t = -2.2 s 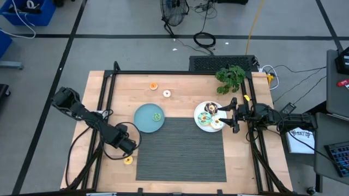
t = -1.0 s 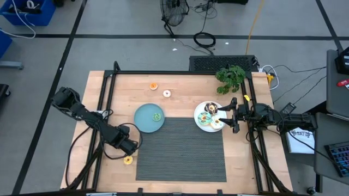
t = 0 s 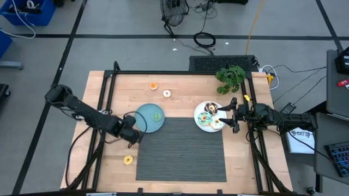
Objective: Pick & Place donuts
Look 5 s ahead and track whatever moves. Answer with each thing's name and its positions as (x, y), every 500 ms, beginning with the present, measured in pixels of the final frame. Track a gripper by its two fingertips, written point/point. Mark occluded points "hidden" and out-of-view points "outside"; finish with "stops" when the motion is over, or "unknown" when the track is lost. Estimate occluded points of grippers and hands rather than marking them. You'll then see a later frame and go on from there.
robot's left gripper: (132, 132)/(136, 134) (153, 124)/(156, 126) (154, 123)/(156, 126) (151, 120)/(156, 127) (147, 126)/(152, 134) (140, 150)/(143, 158) (130, 157)/(134, 163) (134, 165)/(136, 169) (157, 159)/(157, 165) (142, 146)/(145, 155) (127, 154)/(132, 164)

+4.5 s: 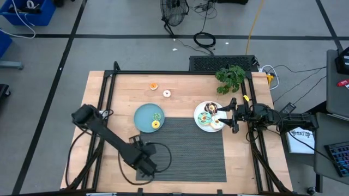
robot's left gripper: (142, 146)/(145, 155) (127, 154)/(132, 164) (123, 153)/(127, 162) (124, 154)/(129, 163) (126, 155)/(132, 164) (125, 155)/(130, 164) (127, 153)/(133, 162) (128, 153)/(134, 162) (132, 152)/(135, 156) (145, 132)/(147, 136) (147, 120)/(149, 123)

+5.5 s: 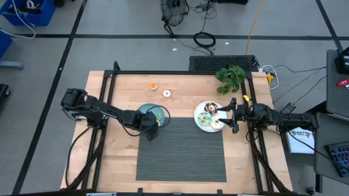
robot's left gripper: (149, 124)/(151, 127) (147, 124)/(151, 131) (146, 124)/(151, 133) (145, 125)/(151, 134) (148, 125)/(153, 134) (157, 116)/(162, 126) (166, 98)/(172, 108) (149, 77)/(157, 82) (151, 82)/(157, 87) (150, 83)/(157, 88) (149, 85)/(156, 90)

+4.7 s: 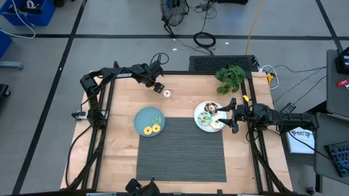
orange donut: (154, 86) (154, 86) hidden hidden hidden hidden hidden hidden hidden hidden (140, 125)
robot's left gripper: (150, 84)/(157, 88) (149, 86)/(156, 90) (150, 87)/(155, 90) (152, 85)/(155, 87) (148, 95)/(151, 98) (144, 111)/(146, 115) (140, 125)/(142, 129) (135, 123)/(140, 128) (134, 122)/(141, 130) (135, 118)/(143, 125) (138, 104)/(147, 110)

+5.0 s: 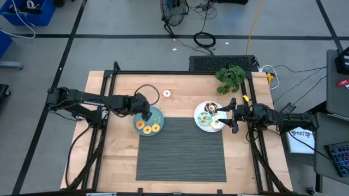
robot's left gripper: (138, 104)/(147, 110) (156, 88)/(164, 94) (164, 87)/(171, 95) (163, 88)/(170, 94) (162, 92)/(170, 98) (163, 93)/(169, 98) (164, 94)/(167, 98) (157, 102)/(160, 106) (151, 111)/(153, 116) (144, 115)/(146, 118) (143, 116)/(148, 121)

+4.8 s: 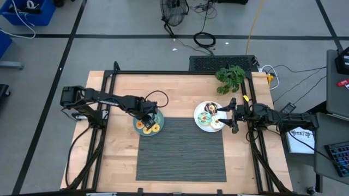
robot's left gripper: (144, 116)/(147, 119) (142, 114)/(149, 121) (143, 106)/(150, 115) (145, 97)/(150, 108) (151, 99)/(156, 109) (152, 101)/(155, 112) (140, 100)/(142, 111) (136, 100)/(138, 111) stops

